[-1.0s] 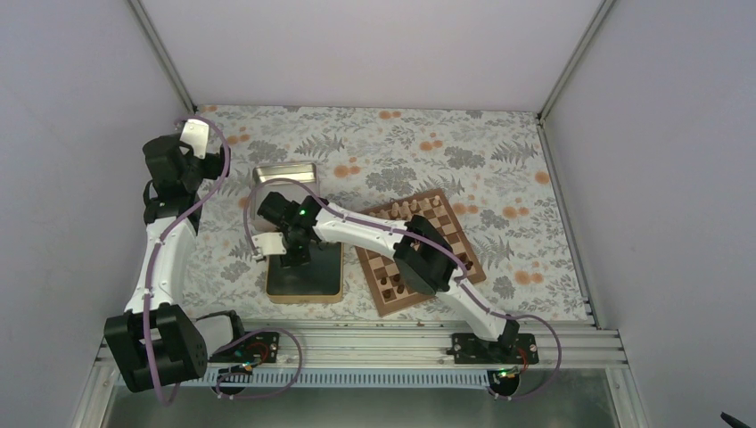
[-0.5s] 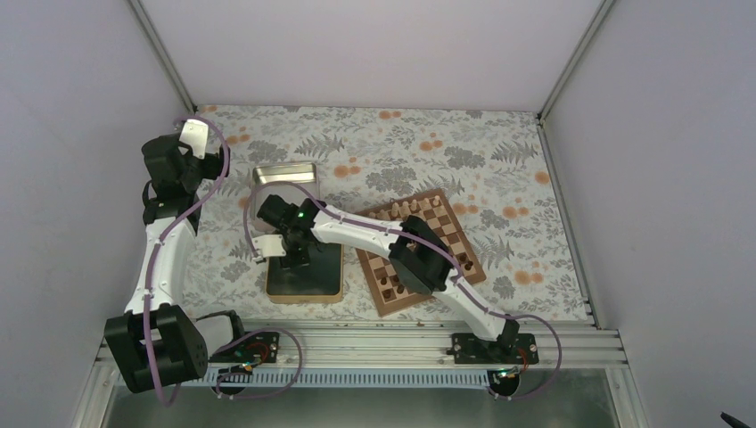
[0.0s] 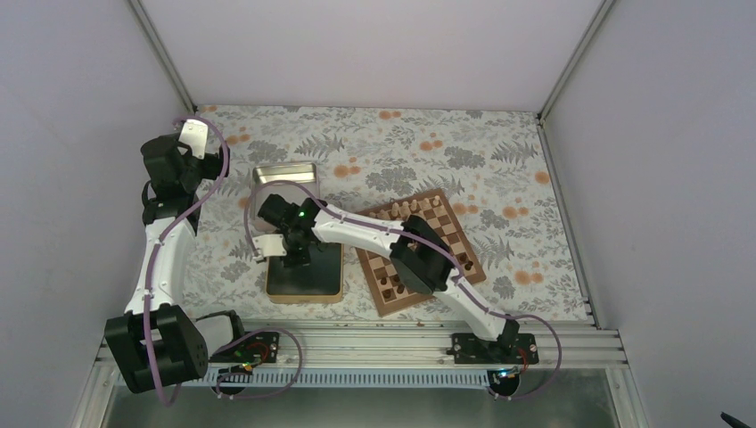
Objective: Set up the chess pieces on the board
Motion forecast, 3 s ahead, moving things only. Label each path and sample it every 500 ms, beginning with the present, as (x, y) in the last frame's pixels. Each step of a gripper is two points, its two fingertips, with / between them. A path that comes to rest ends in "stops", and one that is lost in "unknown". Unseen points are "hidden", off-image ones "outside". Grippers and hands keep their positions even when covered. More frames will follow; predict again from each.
robot's right gripper: (286, 261)/(285, 258) (356, 186)/(356, 183) (432, 207)/(434, 205) (430, 213)/(431, 211) (431, 210)/(433, 208) (431, 210)/(433, 206) (430, 209)/(435, 201)

